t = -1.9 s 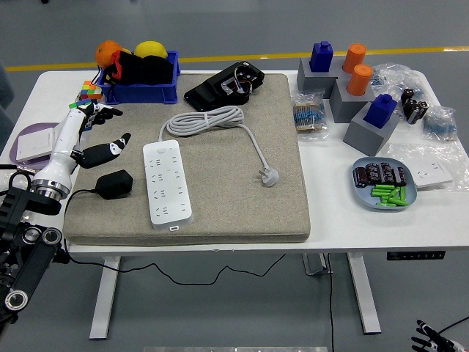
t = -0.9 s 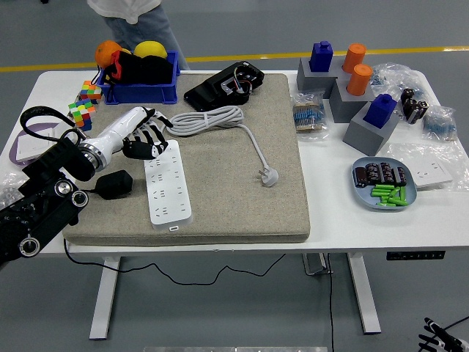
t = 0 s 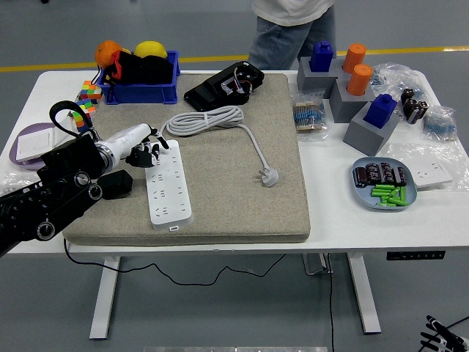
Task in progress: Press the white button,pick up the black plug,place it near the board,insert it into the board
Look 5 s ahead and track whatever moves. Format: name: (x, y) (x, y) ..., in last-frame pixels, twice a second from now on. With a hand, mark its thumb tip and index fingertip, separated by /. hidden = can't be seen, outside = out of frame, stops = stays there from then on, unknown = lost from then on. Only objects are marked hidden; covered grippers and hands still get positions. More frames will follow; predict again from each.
left robot hand: (156, 145)/(167, 147) (155, 146)/(165, 149) (152, 147)/(162, 150) (151, 147)/(160, 151) (151, 147)/(161, 151) (154, 143)/(164, 147) (149, 145)/(158, 148) (153, 145)/(162, 148) (159, 127)/(171, 128) (138, 155)/(140, 137) (113, 183)/(114, 164)
human hand (with watch) on the right: outside outside outside outside outside outside outside outside outside (418, 30)/(415, 38) (295, 1)/(294, 4)
human hand on the left: outside outside (439, 22)/(434, 30) (458, 41)/(451, 46) outside outside outside outside outside outside outside

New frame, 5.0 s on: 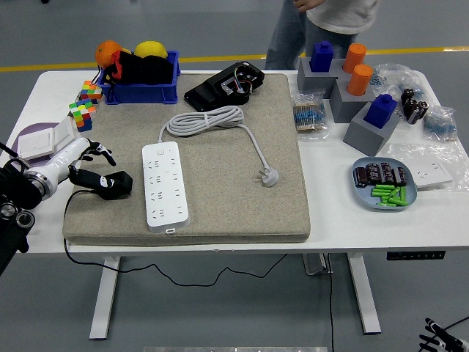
black plug adapter: (114, 185) (114, 187) (114, 187) (114, 188) (115, 188) (118, 184) (136, 172) (148, 170) (148, 171) (144, 173) (142, 173)
left robot hand: (113, 183)/(114, 164) (111, 183)/(112, 165) (112, 187)/(112, 168) (117, 197)/(114, 177) (119, 198)/(116, 180) (121, 192)/(119, 175) (138, 181)/(137, 162) (149, 180)/(151, 159) (150, 182)/(151, 160) (147, 183)/(147, 161) (145, 182)/(145, 160)
human hand (with watch) on the right: (295, 1)/(294, 4) (240, 1)/(239, 7) (157, 107)/(187, 123) (151, 133)/(184, 152) (148, 144)/(183, 164) stops
human hand on the left: outside outside (147, 13)/(141, 10) (110, 28)/(104, 26) (97, 35)/(90, 34) (97, 37)/(91, 36) (98, 38)/(92, 37) (99, 37)/(92, 37) (99, 36)/(92, 37) (101, 37)/(94, 37) (103, 38)/(95, 38)

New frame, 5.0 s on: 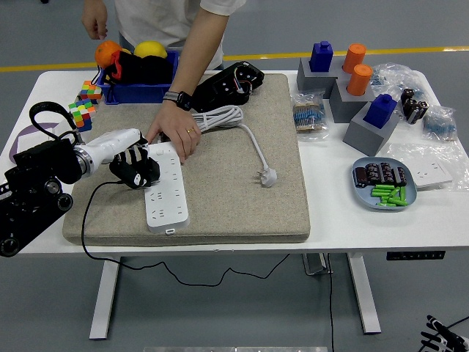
black plug adapter: (142, 173) (143, 176) (146, 174) (147, 174) (149, 176) (152, 175) (155, 169) (151, 171) stops
left robot hand: (145, 182)/(145, 160) (145, 184)/(146, 162) (150, 183)/(151, 162) (152, 184)/(154, 163) (155, 188)/(156, 164) (158, 188)/(158, 164) (160, 180)/(159, 158) (157, 181)/(158, 158) (157, 177)/(162, 155) (150, 164)/(162, 138) (149, 165)/(161, 145)

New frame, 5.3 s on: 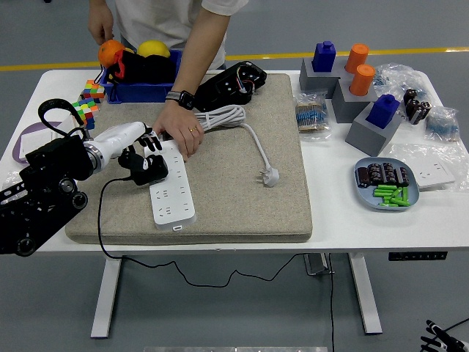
left robot hand: (149, 166)/(160, 149) (152, 164)/(163, 147) (150, 164)/(160, 147) (145, 162)/(155, 142) (149, 166)/(159, 152) (151, 170)/(160, 156) (154, 171)/(161, 157) (151, 154)/(155, 138) (136, 124)/(122, 98) (91, 89)/(61, 60) (47, 64)/(31, 61)
human hand (with watch) on the right: (149, 140)/(186, 160) (150, 139)/(186, 160) (150, 139)/(185, 159) (150, 140)/(185, 159) (149, 140)/(185, 160) (148, 140)/(185, 160) (148, 140)/(186, 160) (147, 141)/(186, 160) (148, 136)/(187, 151) (141, 79)/(170, 88) (126, 10)/(138, 11)
human hand on the left: (109, 42)/(102, 44) (111, 44)/(102, 49) (108, 51)/(100, 58) (100, 51)/(94, 56) (102, 51)/(95, 56) (101, 51)/(95, 57) (102, 52)/(95, 58) (104, 49)/(97, 55) (98, 32)/(91, 36) (85, 12)/(78, 14) outside

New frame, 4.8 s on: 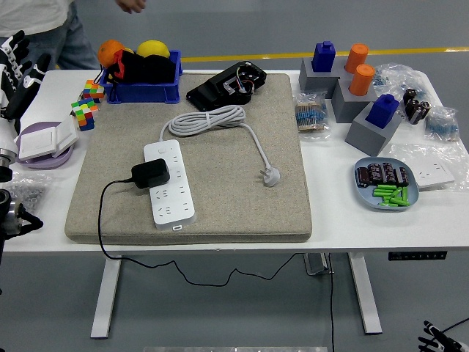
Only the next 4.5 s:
left robot hand: (48, 56)/(22, 33) (47, 76)/(44, 102) (48, 73)/(15, 50) (15, 69)/(3, 51) outside outside outside outside outside outside
right robot hand: (425, 322)/(424, 329) (424, 321)/(424, 329) (425, 320)/(424, 329) (426, 321)/(424, 329) (424, 318)/(423, 325) (427, 310)/(425, 318) (425, 309)/(423, 316) (425, 314)/(423, 321) (427, 309)/(425, 316) (427, 316)/(424, 323)

